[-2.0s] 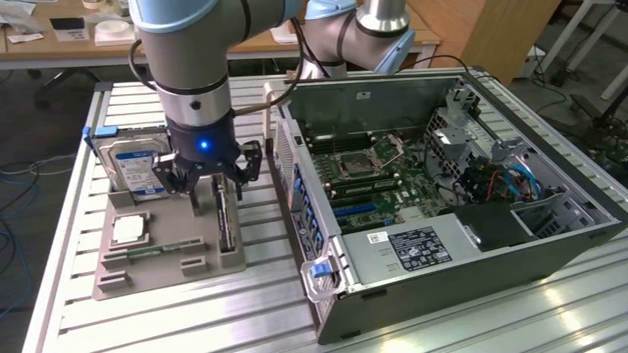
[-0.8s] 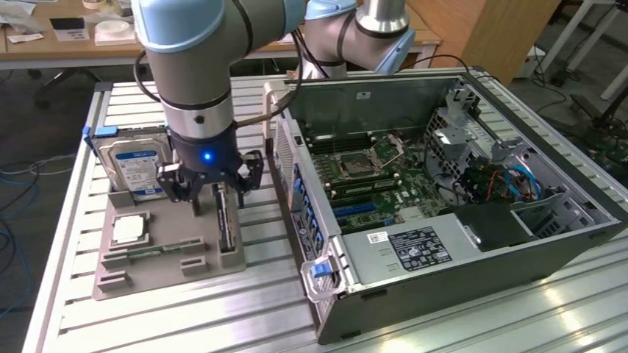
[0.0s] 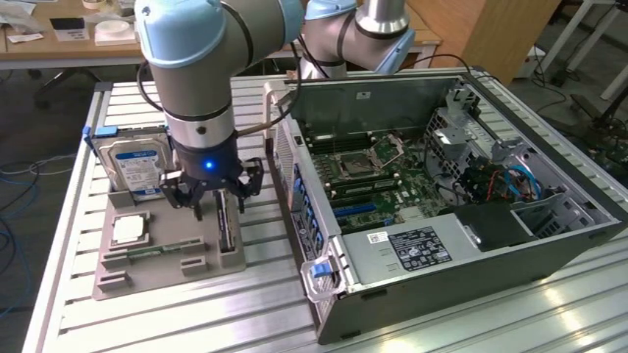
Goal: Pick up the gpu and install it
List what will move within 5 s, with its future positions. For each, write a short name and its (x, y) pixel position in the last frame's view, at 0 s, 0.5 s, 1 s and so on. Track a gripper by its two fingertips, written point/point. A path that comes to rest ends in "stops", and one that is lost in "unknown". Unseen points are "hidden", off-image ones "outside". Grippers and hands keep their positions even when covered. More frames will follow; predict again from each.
gripper: (240, 211)/(201, 217) (240, 214)/(202, 221) (240, 215)/(202, 221) (240, 215)/(203, 221) (237, 216)/(207, 221) (236, 217)/(211, 221) (233, 218)/(214, 221) stops

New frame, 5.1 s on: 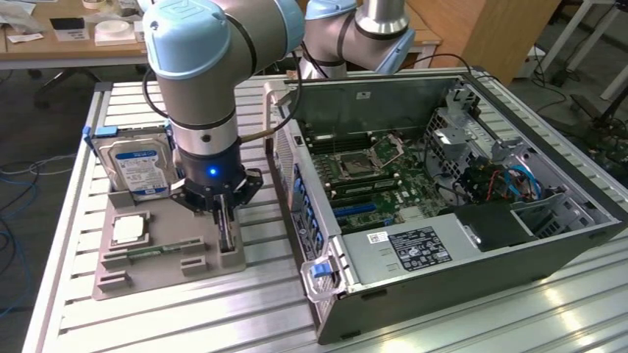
slim graphics card: (225, 218) (224, 214) (223, 209) (221, 201) (219, 193) (218, 186) (216, 179) (215, 171) (214, 163) (212, 151) (210, 139)
gripper: (230, 219)/(218, 221) (229, 216)/(217, 218) (228, 210)/(216, 212) (227, 202)/(214, 204) (226, 195)/(213, 197) (225, 189)/(212, 191) (224, 182)/(211, 184) (223, 175)/(209, 177) (221, 167)/(208, 169) (220, 156)/(206, 158) (218, 144)/(204, 146)

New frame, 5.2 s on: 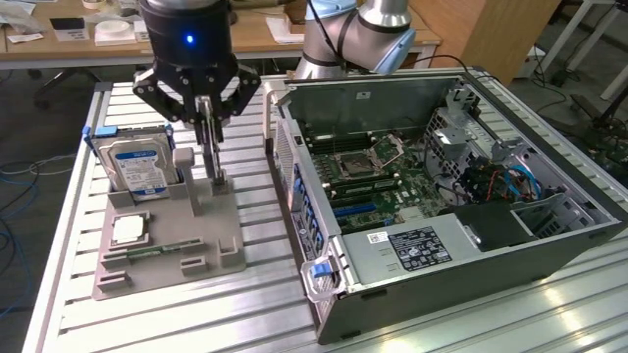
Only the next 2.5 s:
slim graphics card: (209, 134) (206, 119) (203, 112) (199, 108) stops
gripper: (218, 139)/(203, 141) (216, 127)/(200, 128) (213, 119)/(198, 120) (208, 119)/(192, 120) (209, 118)/(193, 119) (217, 117)/(202, 118)

